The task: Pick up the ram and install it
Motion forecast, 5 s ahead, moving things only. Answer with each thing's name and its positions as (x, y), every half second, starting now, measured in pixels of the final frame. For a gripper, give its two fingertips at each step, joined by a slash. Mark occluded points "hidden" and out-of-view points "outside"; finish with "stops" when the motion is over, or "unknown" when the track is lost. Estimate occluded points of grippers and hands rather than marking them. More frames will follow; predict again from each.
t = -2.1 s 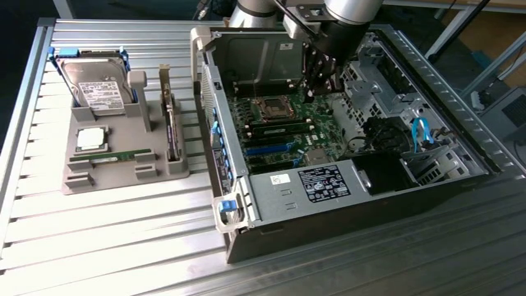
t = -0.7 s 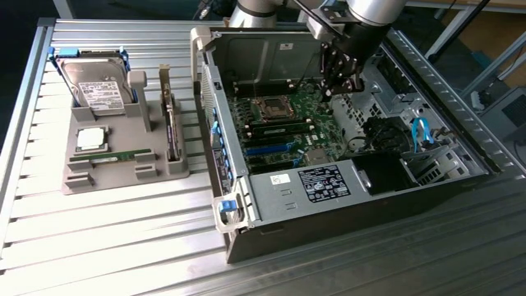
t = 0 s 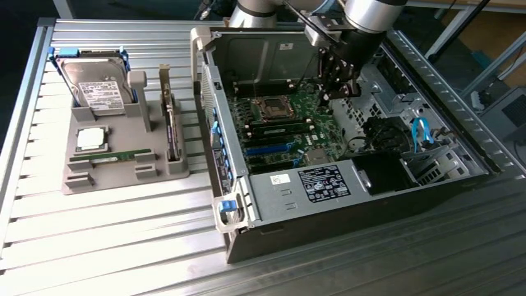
gripper: (309, 109)/(309, 109) (308, 113)/(308, 113) (306, 116)/(306, 117) (304, 120)/(304, 120) (303, 123)/(303, 123) (302, 125)/(302, 125) stops

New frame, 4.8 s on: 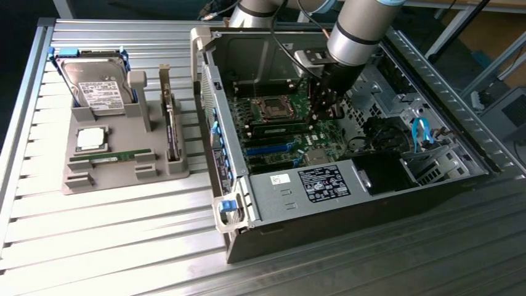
gripper: (300, 127)/(300, 127) (300, 127)/(300, 127) (300, 126)/(300, 126) (302, 123)/(302, 123) (302, 122)/(302, 122) (299, 123)/(299, 123) (287, 124)/(287, 124) (273, 125)/(273, 125) (261, 127)/(261, 127) (257, 127)/(257, 127) (256, 128)/(256, 128)

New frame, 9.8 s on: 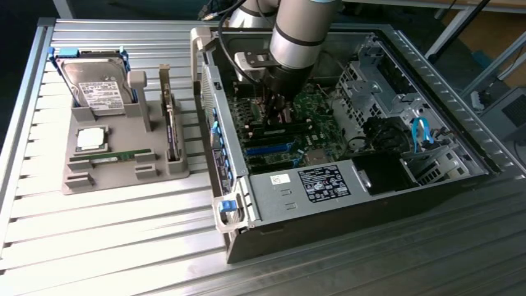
gripper: (255, 133)/(256, 133) (255, 133)/(255, 133) (255, 133)/(256, 133) (256, 131)/(256, 131) (257, 127)/(257, 127) (259, 121)/(259, 121) (261, 113)/(261, 113) (262, 109)/(262, 109) (263, 105)/(263, 105) (263, 102)/(263, 102) (264, 101)/(264, 101)

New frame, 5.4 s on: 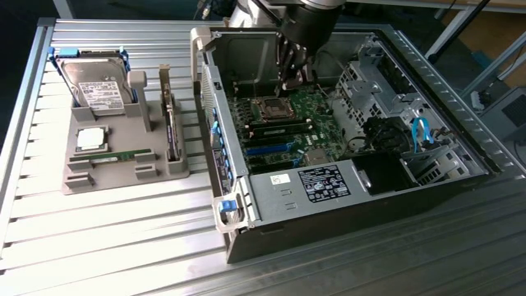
gripper: (267, 100)/(267, 100) (273, 100)/(273, 100) (277, 99)/(278, 100) (282, 99)/(282, 99) stops

